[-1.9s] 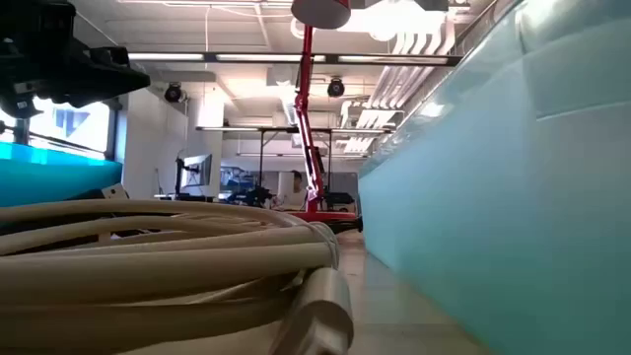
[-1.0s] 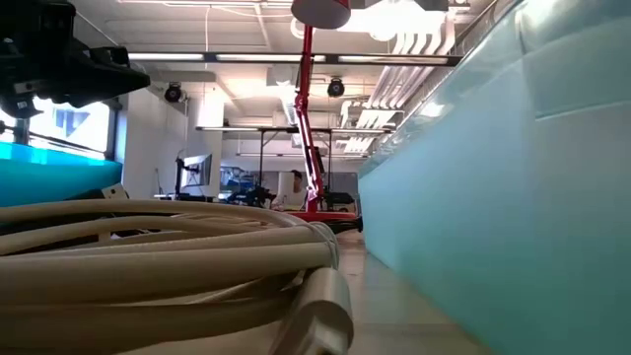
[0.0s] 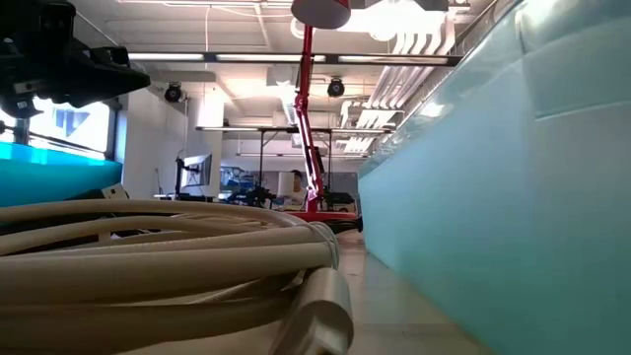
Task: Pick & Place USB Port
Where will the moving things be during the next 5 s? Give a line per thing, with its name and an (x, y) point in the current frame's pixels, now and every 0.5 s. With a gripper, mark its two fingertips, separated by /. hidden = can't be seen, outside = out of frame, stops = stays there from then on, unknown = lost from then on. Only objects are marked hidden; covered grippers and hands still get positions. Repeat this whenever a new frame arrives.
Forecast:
robot's left gripper: (147, 82)/(147, 83) (147, 82)/(147, 82) (145, 81)/(145, 81) (149, 83)/(149, 83) (150, 84)/(150, 84) (150, 84)/(148, 84) (158, 83)/(155, 85) (159, 88)/(156, 90) stops
robot's right gripper: (477, 121)/(477, 121) (477, 120)/(477, 120) (475, 88)/(475, 89) (470, 89)/(470, 89) (460, 97)/(465, 101) (442, 87)/(451, 87) (445, 125)/(453, 124) (446, 184)/(452, 181) (451, 215)/(456, 211) (447, 236)/(453, 231) (447, 237)/(447, 237)

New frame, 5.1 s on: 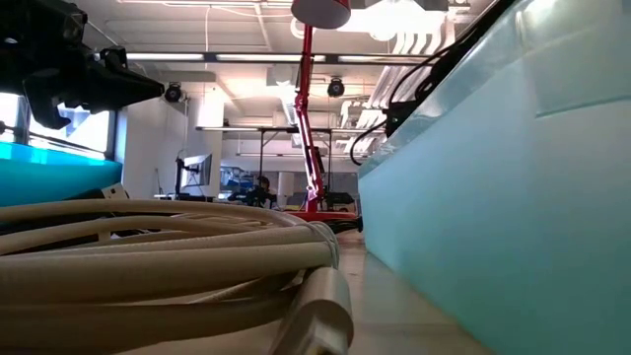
robot's left gripper: (162, 88)/(160, 90) (162, 89)/(159, 91) (164, 73)/(162, 75) (164, 35)/(162, 37) (172, 17)/(166, 21) outside/(217, 11) outside/(287, 1) outside outside outside outside
robot's right gripper: (445, 237)/(445, 237) (432, 212)/(432, 212) (379, 65)/(378, 66) outside outside outside outside (393, 2)/(391, 3) (388, 5)/(387, 6) stops

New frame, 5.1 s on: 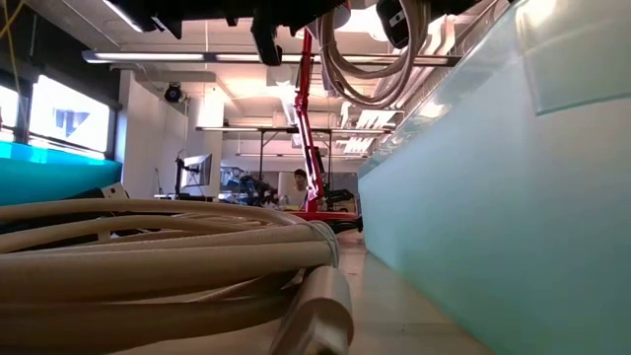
white coiled USB cable: (372, 46) (366, 54) (326, 22) (253, 8) (190, 15) (95, 33) (5, 62) (3, 121) hidden hidden hidden
robot's left gripper: outside outside/(345, 1) outside outside outside outside outside outside outside (163, 60)/(150, 61) (181, 90)/(172, 93)
robot's right gripper: (391, 8)/(390, 9) (375, 27)/(368, 35) (369, 11)/(358, 31) (397, 26)/(395, 36) (390, 17)/(391, 29) (390, 14)/(391, 29) (398, 23)/(397, 39) (406, 6)/(399, 29) outside/(405, 17) outside/(405, 20) (417, 17)/(409, 36)

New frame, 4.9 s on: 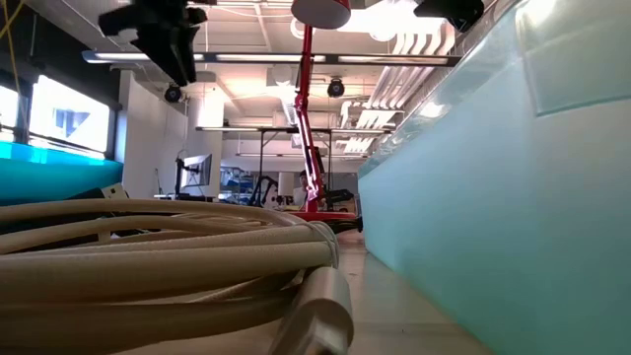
robot's left gripper: (194, 82)/(186, 85) (146, 106)/(139, 108) (132, 139)/(127, 138) (108, 183)/(104, 183) (108, 191)/(105, 192) (108, 211)/(105, 212) (113, 213)/(111, 214) (105, 223)/(104, 224) (132, 203)/(131, 203) (234, 46)/(233, 45) outside
robot's right gripper: (417, 8)/(407, 29) (418, 21)/(409, 38) (423, 29)/(415, 46) (424, 29)/(415, 46) (424, 28)/(416, 46) (424, 29)/(416, 47) (426, 31)/(417, 49) (427, 30)/(418, 48) (426, 27)/(417, 46) (395, 4)/(388, 24) outside

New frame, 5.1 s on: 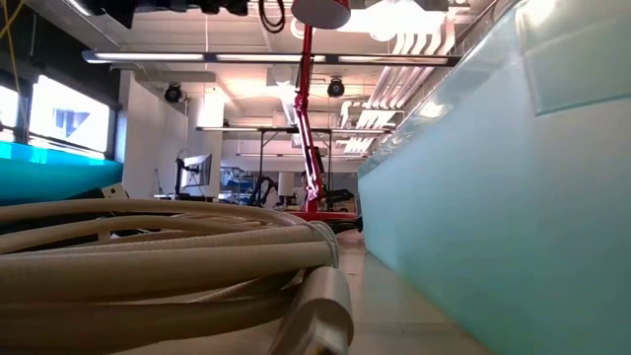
robot's left gripper: outside outside outside outside outside (307, 3)/(306, 3) (310, 11)/(305, 12) (305, 53)/(299, 58) (283, 48)/(279, 53) (248, 55)/(239, 59) (211, 104)/(197, 106)
robot's right gripper: outside outside outside outside outside outside outside outside (414, 89)/(413, 94) (458, 162)/(455, 170) (435, 137)/(426, 165)

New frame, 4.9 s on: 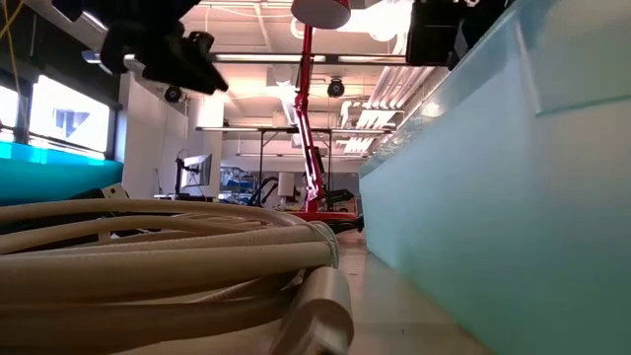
white coiled USB cable: hidden hidden hidden hidden hidden (241, 199) (227, 143) (205, 50) (141, 71) (67, 121) hidden
robot's left gripper: (225, 89)/(212, 92) (174, 136)/(157, 139) (182, 177)/(166, 180) (195, 201)/(180, 202) (203, 221)/(192, 224) (202, 215)/(201, 215) (221, 135)/(221, 135) (174, 24)/(173, 24) outside outside outside
robot's right gripper: (441, 142)/(433, 168) (410, 136)/(402, 161) (395, 121)/(387, 149) (401, 119)/(389, 147) (399, 121)/(388, 147) (381, 86)/(367, 118) (375, 60)/(357, 95) (380, 55)/(357, 89) (380, 44)/(353, 77) (356, 38)/(337, 69) (391, 5)/(360, 49)

